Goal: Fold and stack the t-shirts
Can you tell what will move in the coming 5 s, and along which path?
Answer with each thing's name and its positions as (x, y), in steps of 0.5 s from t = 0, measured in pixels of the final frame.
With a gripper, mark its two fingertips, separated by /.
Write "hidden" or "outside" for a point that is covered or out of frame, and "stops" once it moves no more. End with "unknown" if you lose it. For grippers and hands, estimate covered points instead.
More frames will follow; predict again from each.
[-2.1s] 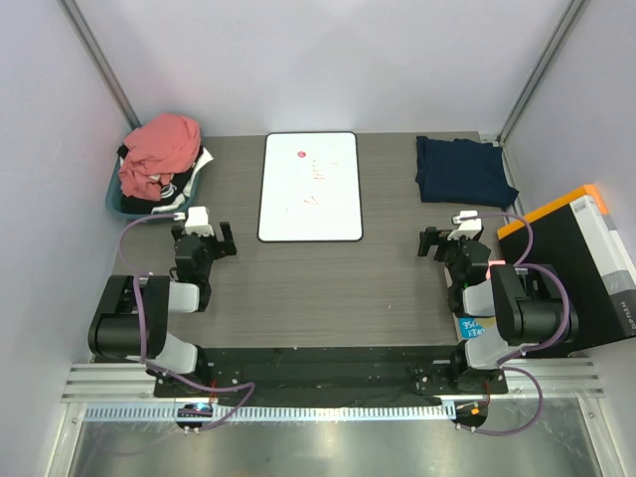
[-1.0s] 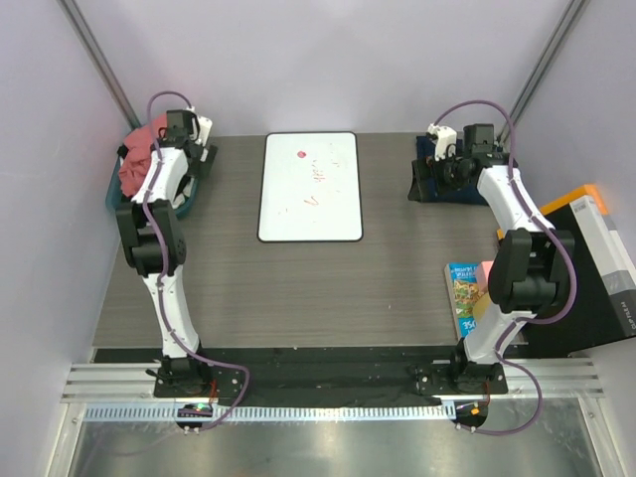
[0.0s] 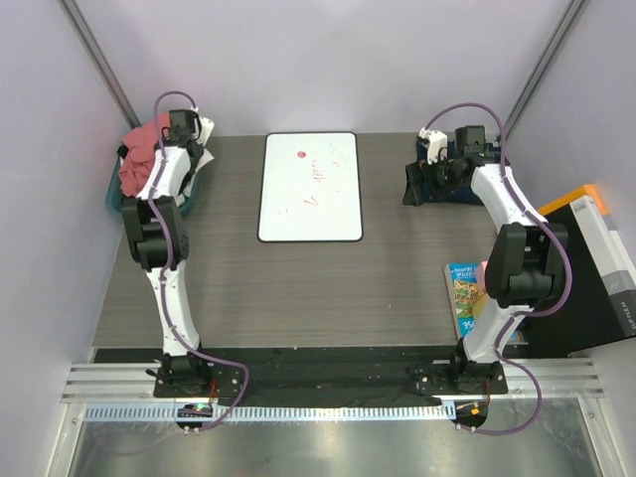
coral red t-shirt: (159, 154) (223, 173) (371, 243) (371, 243) (371, 243) (371, 243) (370, 243) (365, 230) (347, 189) (334, 142) (341, 116)
robot's left gripper: (181, 167)/(181, 167) (289, 106)/(291, 108) (288, 165)/(308, 188) (284, 211)/(293, 238) (293, 170)/(305, 198) (308, 185)/(314, 213) (310, 206)/(311, 208) (304, 201)/(304, 202) (262, 113)/(262, 113) (232, 41)/(232, 41) (226, 44)/(226, 44)
robot's right gripper: (405, 202)/(429, 192) (404, 202)/(428, 191) (401, 193)/(425, 177) (396, 234)/(412, 214) (405, 213)/(428, 197) (412, 223)/(436, 209) (416, 223)/(437, 214) (426, 196)/(426, 196) (432, 132)/(432, 132) (439, 83)/(439, 83) (451, 70)/(451, 70)

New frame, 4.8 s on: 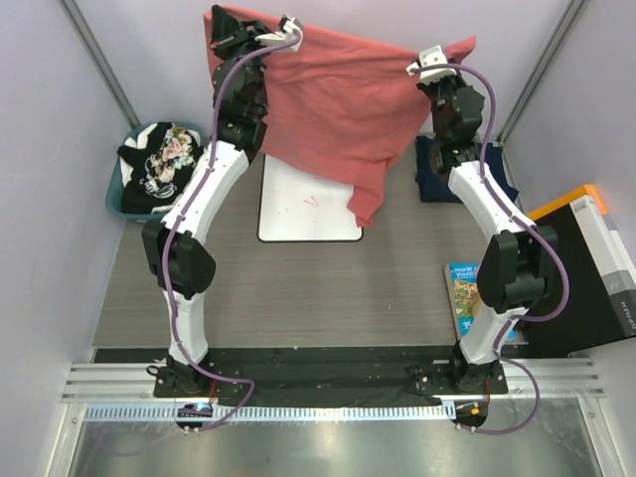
coral red t-shirt: (333, 103) (347, 135) (344, 172) (340, 216) (340, 226) stops
robot's left gripper: (217, 7)/(217, 7) (216, 83)/(216, 83) (146, 98)/(146, 98) (216, 129)/(216, 129) (231, 143)/(231, 151) (202, 118)/(206, 141) (233, 239)/(230, 259) (234, 262)/(229, 281) (232, 257)/(229, 275) stops
robot's right gripper: (451, 57)/(451, 57) (463, 84)/(463, 84) (531, 57)/(531, 57) (446, 106)/(446, 106) (423, 150)/(443, 132) (438, 163)/(461, 137) (430, 295)/(426, 263) (445, 338)/(432, 305) (443, 337)/(432, 307) (438, 328)/(430, 304) (438, 334)/(426, 304)

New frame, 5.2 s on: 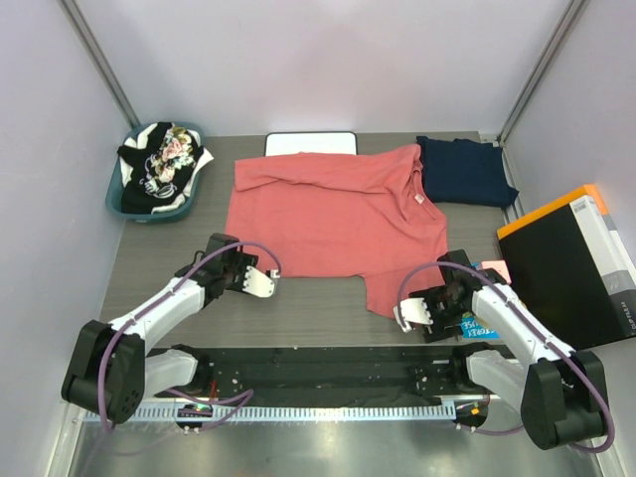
coral red t-shirt: (340, 226) (340, 225) (340, 224) (339, 223) (339, 223) (338, 221) (331, 220) (320, 224) (319, 241) (321, 208) (330, 144)
robot's left gripper: (232, 254)/(229, 271) (233, 255)/(229, 275) (228, 266)/(222, 285) (230, 261)/(226, 278) (233, 271)/(230, 283) (232, 272)/(232, 272) (220, 259)/(220, 259) (206, 284)/(206, 284) (204, 308)/(204, 309) (222, 220)/(222, 220) (214, 60)/(214, 60)
robot's right gripper: (437, 332)/(427, 307) (431, 308)/(431, 308) (431, 300)/(431, 299) (431, 293)/(431, 292) (431, 291)/(431, 290) (430, 279)/(430, 279) (425, 239)/(425, 239) (431, 269)/(431, 269) (433, 300)/(433, 300) (423, 203)/(423, 203) (454, 44)/(454, 44)

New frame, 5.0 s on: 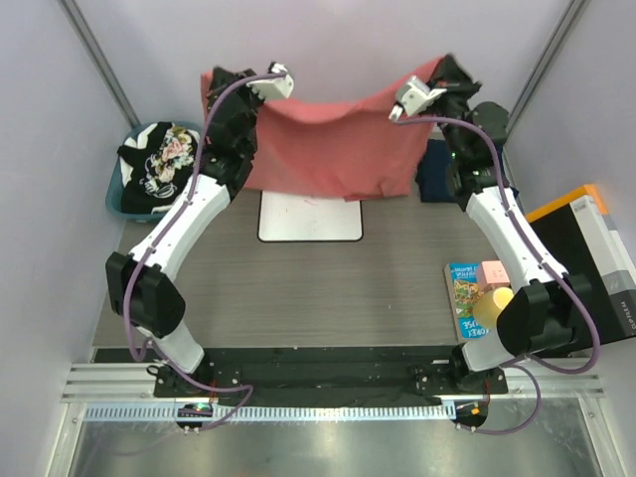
coral red t-shirt: (330, 143) (318, 157) (318, 268) (323, 232) (383, 116) (329, 210) (314, 235) (312, 236) (311, 231) (310, 225) (310, 220)
robot's left gripper: (218, 68)/(218, 68) (213, 164)/(213, 165) (217, 210)/(217, 210) (246, 142)/(246, 142) (191, 63)/(191, 63) (217, 263)/(217, 263) (219, 294)/(219, 294) (213, 297)/(213, 297) (207, 296)/(207, 296) (203, 290)/(203, 290) (197, 278)/(197, 278)
robot's right gripper: (449, 51)/(449, 51) (448, 147)/(448, 147) (437, 163)/(437, 163) (422, 132)/(422, 132) (548, 37)/(548, 37) (427, 272)/(427, 272) (432, 303)/(432, 303) (423, 281)/(423, 281) (415, 243)/(415, 243) (414, 225)/(414, 225) (409, 217)/(409, 217)

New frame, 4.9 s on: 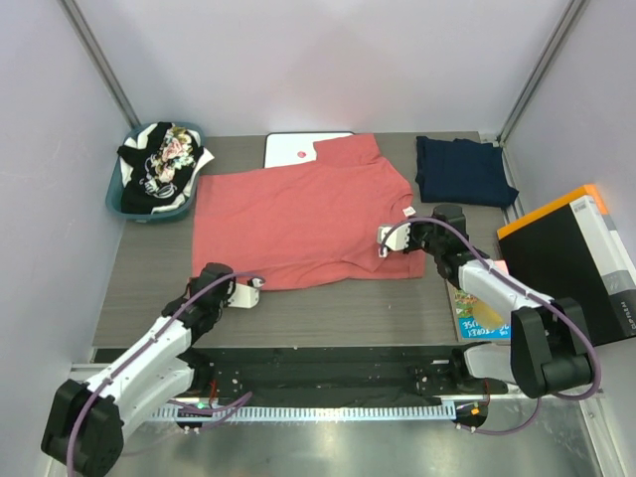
robot's left gripper: (197, 279)/(197, 279) (204, 268)/(204, 268) (202, 262)/(202, 262) (203, 251)/(203, 251) (198, 244)/(200, 256) (204, 223)/(206, 232) (211, 233)/(212, 238) (207, 240)/(208, 245) stops
robot's right gripper: (410, 218)/(410, 218) (405, 207)/(405, 207) (401, 190)/(401, 190) (395, 186)/(395, 186) (393, 174)/(397, 160) (388, 187)/(390, 171) (376, 239)/(374, 224) (362, 238)/(359, 223) stops

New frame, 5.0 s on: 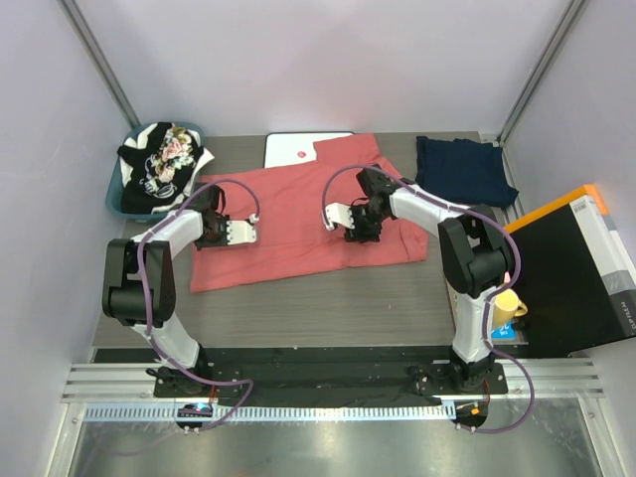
robot's left gripper: (207, 239)/(207, 243) (209, 243)/(209, 246) (209, 246)/(209, 248) (209, 259)/(208, 261) (209, 261)/(209, 261) (207, 246)/(207, 260) (209, 249)/(209, 262) (208, 255)/(208, 255) (207, 249)/(207, 259) (208, 255)/(208, 261) (207, 256)/(207, 256)
robot's right gripper: (360, 242)/(356, 226) (360, 237)/(360, 236) (360, 232)/(360, 231) (359, 228)/(359, 228) (358, 226)/(358, 226) (358, 226)/(358, 225) (358, 226)/(358, 225) (357, 224)/(357, 223) (356, 219)/(355, 218) stops

